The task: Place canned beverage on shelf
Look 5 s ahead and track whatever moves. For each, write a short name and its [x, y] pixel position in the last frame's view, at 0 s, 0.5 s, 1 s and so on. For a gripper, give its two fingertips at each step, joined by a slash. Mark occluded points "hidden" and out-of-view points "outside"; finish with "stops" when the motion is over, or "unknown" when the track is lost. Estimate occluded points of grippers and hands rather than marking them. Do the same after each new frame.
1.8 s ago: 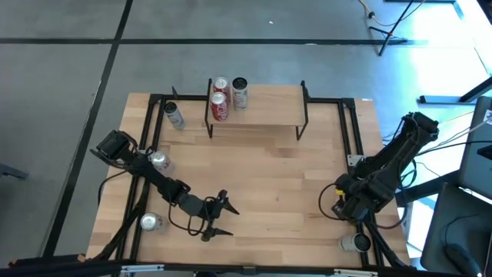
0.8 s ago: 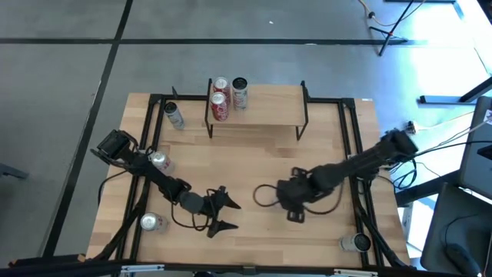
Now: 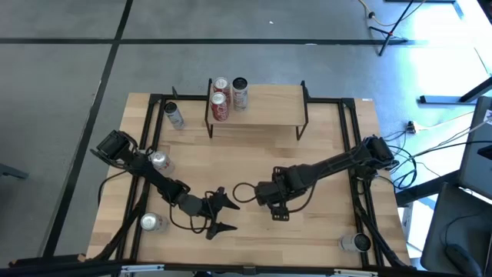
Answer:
silver can with black top: hidden [267, 199] [267, 199] [267, 199] [266, 199] [264, 196] [252, 156] [244, 126] [243, 117] [241, 108] [241, 106]
robot's left gripper: [240, 210]/[237, 228] [240, 209]/[238, 228] [240, 208]/[238, 226] [240, 207]/[238, 226] [240, 207]/[238, 225] [240, 208]/[237, 227] [242, 206]/[237, 226] [244, 195]/[242, 214] stops
robot's right gripper: [274, 208]/[276, 187] [286, 202]/[289, 186] [281, 205]/[285, 191] [273, 206]/[277, 191] [260, 205]/[264, 190] [259, 204]/[261, 193] [242, 163]/[244, 151] [239, 113]/[243, 103] [235, 110]/[240, 100] [234, 111]/[242, 95] [238, 105]/[248, 88]

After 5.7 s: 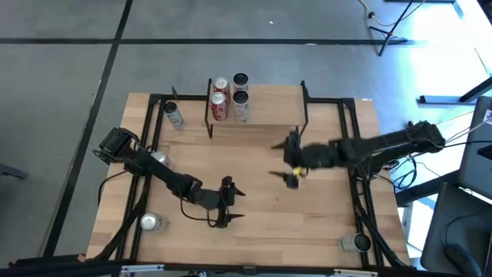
silver can with black top: [174, 115] [174, 115] [174, 115] [174, 115] [174, 115] [174, 115] [175, 115] [192, 136] [213, 162] [232, 180] hidden
robot's left gripper: [246, 196]/[245, 215] [230, 177]/[231, 196] [193, 140]/[203, 155] [175, 109]/[189, 121] [165, 100]/[180, 107] [165, 109]/[179, 116] [170, 112]/[181, 118] [177, 124]/[185, 130] [204, 156]/[210, 165] [229, 174]/[235, 184] [240, 181]/[245, 192]
robot's right gripper: [269, 171]/[271, 149] [267, 185]/[268, 162] [266, 175]/[268, 153] [266, 169]/[270, 148] [269, 164]/[274, 143] [269, 166]/[273, 145] [268, 166]/[273, 145] [269, 166]/[273, 145] [269, 172]/[271, 150] [273, 176]/[274, 155] [275, 177]/[277, 156]

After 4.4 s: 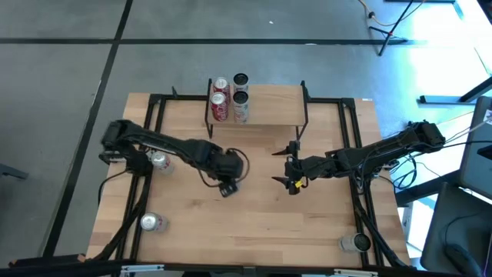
silver can with black top: [232, 180] hidden hidden hidden [244, 192] [245, 191] [245, 188] [244, 187] [243, 187] [253, 163] [268, 124]
robot's left gripper: [225, 171]/[230, 181] [238, 181]/[243, 192] [241, 180]/[247, 194] [227, 175]/[232, 190] [223, 182]/[228, 196] [231, 179]/[236, 193] [235, 182]/[238, 197] [227, 185]/[230, 199] [228, 185]/[231, 198] [229, 185]/[232, 199] [234, 180]/[239, 193]
robot's right gripper: [272, 176]/[273, 155] [276, 177]/[277, 156] [275, 177]/[276, 156] [272, 190]/[270, 168] [255, 201]/[252, 180] [247, 197]/[247, 176] [253, 185]/[256, 165] [248, 197]/[248, 176] [237, 196]/[238, 178] [243, 177]/[245, 164] [267, 104]/[273, 93]

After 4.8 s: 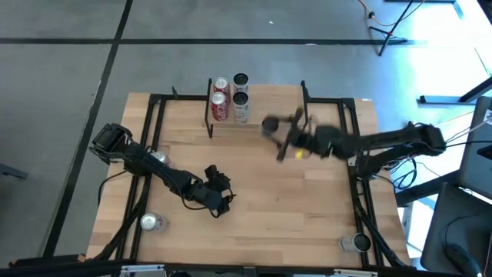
silver can with black top: [269, 129] [266, 116] [262, 104] [259, 94] stops
robot's left gripper: [232, 181]/[236, 194] [236, 179]/[241, 192] [236, 175]/[242, 188] [236, 174]/[242, 188] [236, 175]/[242, 188] [244, 189]/[247, 204] [249, 208]/[251, 223] [252, 215]/[252, 231] stops
robot's right gripper: [261, 131]/[267, 118] [263, 88]/[269, 79] [254, 89]/[260, 81] [253, 92]/[261, 78] [279, 108]/[285, 91] [304, 182]/[304, 165] [335, 216]/[337, 199] [351, 227]/[359, 213] [352, 240]/[361, 227] [352, 246]/[361, 232] [352, 249]/[364, 237]

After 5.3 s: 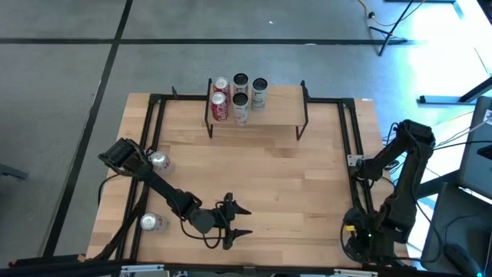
pale green can with black top: [354, 243] [323, 227] hidden hidden hidden [281, 192] stops
robot's right gripper: [351, 247]/[359, 237] [327, 238]/[332, 227] [293, 207]/[297, 198] [284, 194]/[289, 184] [277, 198]/[283, 184] [295, 190]/[302, 170] [305, 197]/[309, 179] [296, 201]/[297, 183] [287, 203]/[288, 186] [274, 203]/[275, 186] [273, 198]/[274, 187]

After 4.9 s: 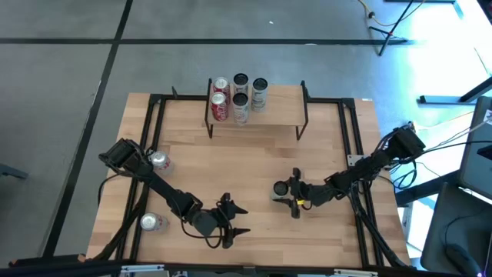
pale green can with black top: [279, 192] [275, 194] [275, 161] [270, 126] [262, 110] [259, 107] stops
robot's left gripper: [248, 213]/[250, 229] [248, 217]/[249, 233] [252, 206]/[254, 222] [256, 194]/[257, 210] [258, 179]/[262, 194] [258, 179]/[262, 194] [258, 179]/[262, 194] [259, 178]/[262, 193] [239, 164]/[245, 178] [177, 146]/[189, 156] [165, 150]/[177, 160]
robot's right gripper: [273, 197]/[274, 187] [269, 200]/[269, 189] [268, 169]/[270, 157] [264, 131]/[266, 120] [255, 115]/[257, 106] [254, 116]/[256, 104] [254, 116]/[258, 98] [269, 103]/[275, 84] [272, 149]/[269, 129] [271, 161]/[267, 140] [270, 163]/[267, 143]

